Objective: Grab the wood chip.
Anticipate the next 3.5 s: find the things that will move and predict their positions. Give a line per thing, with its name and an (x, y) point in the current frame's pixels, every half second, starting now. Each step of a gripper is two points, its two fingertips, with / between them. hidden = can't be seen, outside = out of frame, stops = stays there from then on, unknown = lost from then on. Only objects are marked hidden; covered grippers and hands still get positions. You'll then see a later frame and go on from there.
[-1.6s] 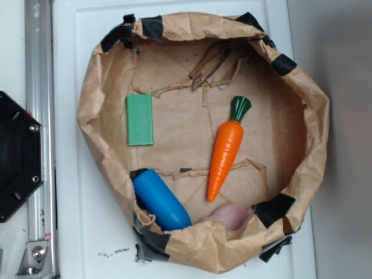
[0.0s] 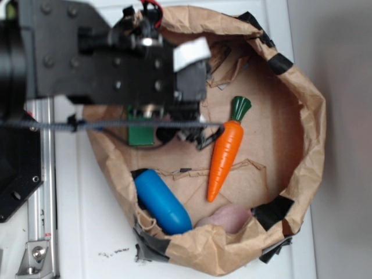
brown wood chip: (210, 65) hidden hidden hidden hidden hidden (181, 108) (187, 113)
orange toy carrot: (227, 148) (227, 148) (227, 148) (233, 149) (236, 150) (231, 156) (223, 167) (217, 168)
black robot gripper: (185, 115)/(174, 69) (199, 97)/(182, 52) (213, 86)/(193, 44) (229, 80)/(217, 53) (241, 78)/(235, 60) (230, 90)/(227, 73) (209, 107)/(209, 91) (209, 119)/(210, 102)

